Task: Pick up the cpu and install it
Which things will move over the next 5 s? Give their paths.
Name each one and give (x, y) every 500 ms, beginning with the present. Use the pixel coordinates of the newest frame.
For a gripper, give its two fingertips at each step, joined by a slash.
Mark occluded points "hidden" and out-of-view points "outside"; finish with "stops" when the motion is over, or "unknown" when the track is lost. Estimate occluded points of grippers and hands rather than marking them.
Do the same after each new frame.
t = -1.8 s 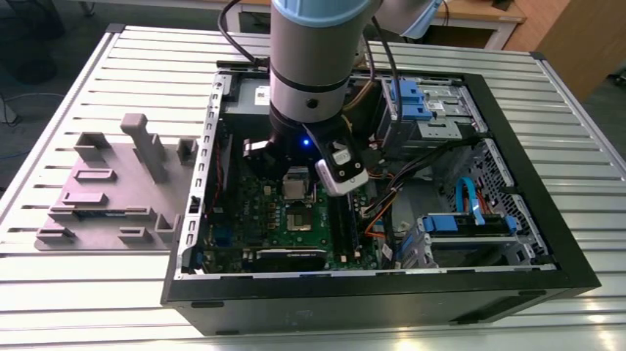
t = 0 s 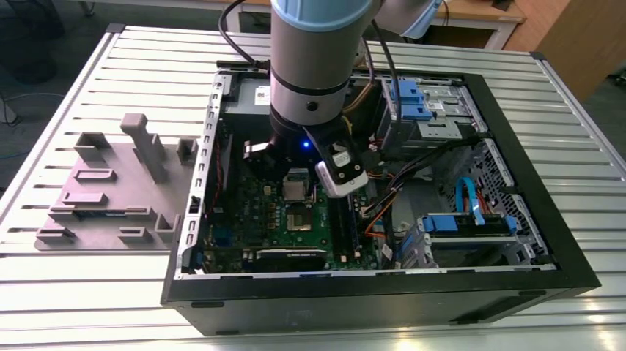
silver square CPU: (294, 190) (294, 191) (294, 193) (293, 198) (293, 204) (293, 208) (295, 211) (298, 213) stops
gripper: (311, 195)/(286, 195) (311, 195)/(286, 195) (311, 197)/(286, 197) (311, 203)/(286, 203) (311, 208)/(286, 209) (311, 213)/(286, 213) (313, 216)/(288, 215) (315, 217)/(291, 217) stops

